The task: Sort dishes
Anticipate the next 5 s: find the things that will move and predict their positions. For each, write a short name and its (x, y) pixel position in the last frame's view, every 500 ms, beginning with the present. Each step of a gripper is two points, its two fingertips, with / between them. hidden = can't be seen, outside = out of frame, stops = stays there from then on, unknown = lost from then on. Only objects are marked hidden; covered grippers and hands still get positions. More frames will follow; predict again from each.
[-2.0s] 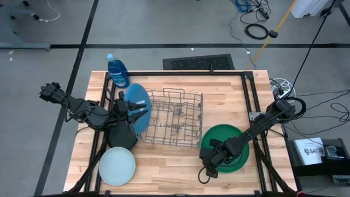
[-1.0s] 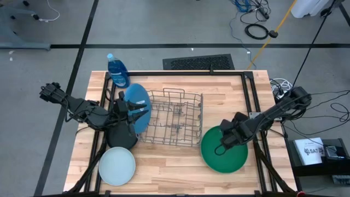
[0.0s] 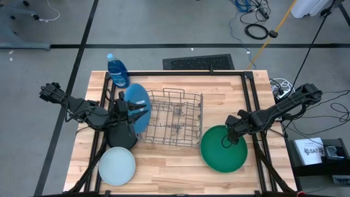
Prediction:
dark green plate: (224, 149) (223, 149) (224, 143) (225, 131) (215, 121) (194, 115) (181, 115) (176, 111) (172, 112) (169, 112) (165, 113)
robot's left gripper: (147, 106)/(149, 111) (147, 106)/(149, 111) (147, 106)/(149, 110) (157, 105)/(159, 109) (164, 102)/(166, 106) (167, 103)/(168, 111) (162, 95)/(165, 106) (162, 95)/(165, 106) (165, 94)/(165, 95) (159, 94)/(159, 94) (161, 106)/(160, 106)
robot's right gripper: (231, 128)/(231, 128) (228, 127)/(229, 127) (229, 119)/(229, 119) (230, 108)/(230, 108) (225, 97)/(225, 97) (208, 94)/(208, 94) (197, 97)/(197, 97) (192, 96)/(192, 96) (190, 97)/(190, 97) (181, 117)/(183, 109) (183, 110)/(186, 102)

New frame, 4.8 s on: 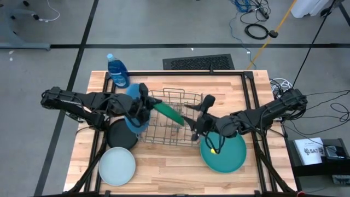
dark green plate: (166, 112) (162, 115) (159, 116) (157, 116) (157, 117) (156, 119) (151, 118) (145, 118) (146, 118) (149, 119) (153, 121)
pale blue plate: (117, 166) (117, 166) (117, 167) (117, 169) (118, 172) stops
robot's left gripper: (162, 101)/(162, 102) (161, 107)/(161, 107) (159, 107)/(159, 108) (160, 101)/(159, 106) (159, 101)/(158, 105) (155, 100)/(155, 100) (144, 99)/(144, 99) (143, 99)/(143, 99) (143, 99)/(143, 99) (145, 98)/(145, 98) (146, 97)/(146, 97)
robot's right gripper: (181, 114)/(185, 104) (174, 115)/(176, 108) (162, 117)/(163, 112) (161, 120)/(162, 115) (160, 115)/(161, 111) (160, 114)/(161, 109) (161, 113)/(162, 108) (160, 112)/(162, 107) (160, 112)/(161, 107) stops

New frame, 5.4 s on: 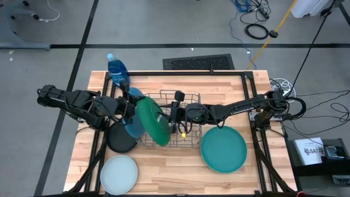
dark green plate: (153, 121) (148, 118) (142, 114) (142, 113) (143, 109) (143, 109) stops
robot's left gripper: (145, 97)/(145, 97) (143, 98)/(143, 98) (141, 96)/(141, 96) (143, 95)/(143, 96) (143, 91)/(142, 94) (140, 84)/(139, 87) (137, 80)/(137, 83) (141, 88)/(142, 93) (141, 94)/(141, 98) (142, 96)/(142, 100) (142, 97)/(142, 101)
robot's right gripper: (158, 112)/(159, 107) (157, 117)/(157, 112) (150, 116)/(151, 111) (149, 114)/(150, 109) (150, 114)/(151, 110) (151, 111)/(152, 107) (152, 108)/(153, 104) (162, 109)/(163, 104) (210, 128)/(210, 123) (221, 131)/(221, 127) (218, 128)/(218, 124)

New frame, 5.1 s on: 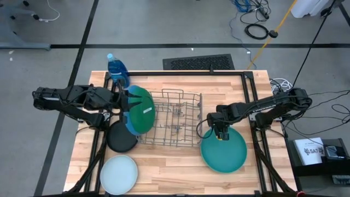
dark green plate: (141, 110) (141, 110) (141, 110) (141, 110) (141, 110) (141, 110) (138, 113) (135, 116) (133, 119) stops
teal plate: (223, 149) (223, 149) (224, 144) (224, 138) (226, 131) (229, 123) (210, 120) (191, 117) (173, 114) (169, 108) (165, 101)
bright blue plate: (136, 110) (136, 110) (136, 110) (136, 110) (136, 110) (136, 110) (133, 113) (131, 116) (128, 119) stops
wire dish rack: (170, 118) (170, 118) (170, 118) (170, 118) (170, 118) (170, 118) (167, 119) (164, 120) stops
robot's left gripper: (142, 97)/(142, 101) (142, 97)/(142, 102) (142, 97)/(142, 102) (142, 97)/(142, 101) (142, 97)/(143, 101) (143, 96)/(144, 100) (147, 93)/(148, 98) (156, 94)/(157, 98) (159, 95)/(160, 99) (159, 92)/(160, 94) (156, 87)/(156, 88)
robot's right gripper: (217, 128)/(217, 124) (218, 128)/(218, 125) (219, 127)/(219, 126) (220, 115)/(220, 115) (222, 105)/(222, 105) (216, 102)/(216, 102) (200, 97)/(200, 97) (187, 96)/(187, 96) (171, 96)/(171, 96) (167, 96)/(167, 96) (167, 110)/(168, 103)

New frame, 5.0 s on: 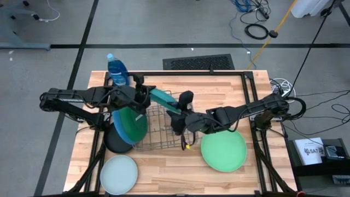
teal plate: (165, 101) (154, 109) (150, 116) (148, 118) (148, 120) (148, 120) (149, 117) (147, 116) (146, 117) (144, 118) (143, 120)
robot's left gripper: (156, 87)/(156, 88) (151, 98)/(151, 99) (148, 106)/(148, 106) (146, 109)/(146, 109) (146, 109)/(146, 109) (146, 102)/(146, 103) (154, 95)/(153, 98) (154, 97)/(153, 99) (151, 97)/(151, 97) (143, 96)/(143, 96) (142, 101)/(142, 101)
robot's right gripper: (167, 110)/(168, 103) (177, 111)/(179, 102) (169, 110)/(170, 101) (157, 114)/(158, 107) (152, 118)/(153, 110) (152, 120)/(153, 112) (152, 120)/(153, 112) (152, 118)/(153, 110) stops

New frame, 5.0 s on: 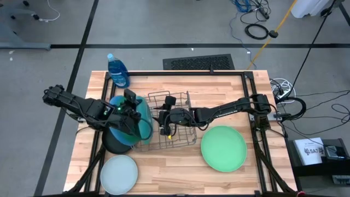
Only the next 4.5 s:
dark green plate: (130, 119) (130, 119) (129, 119) (129, 119) (128, 123) (128, 128) stops
bright blue plate: (124, 120) (124, 120) (124, 120) (123, 120) (122, 124) (122, 128) stops
robot's left gripper: (142, 101)/(142, 101) (142, 100)/(141, 103) (139, 91)/(138, 96) (141, 98)/(140, 103) (141, 103)/(140, 109) (139, 105)/(139, 111) (136, 104)/(136, 110) (135, 101)/(135, 113) (130, 100)/(130, 114) (126, 79)/(131, 94)

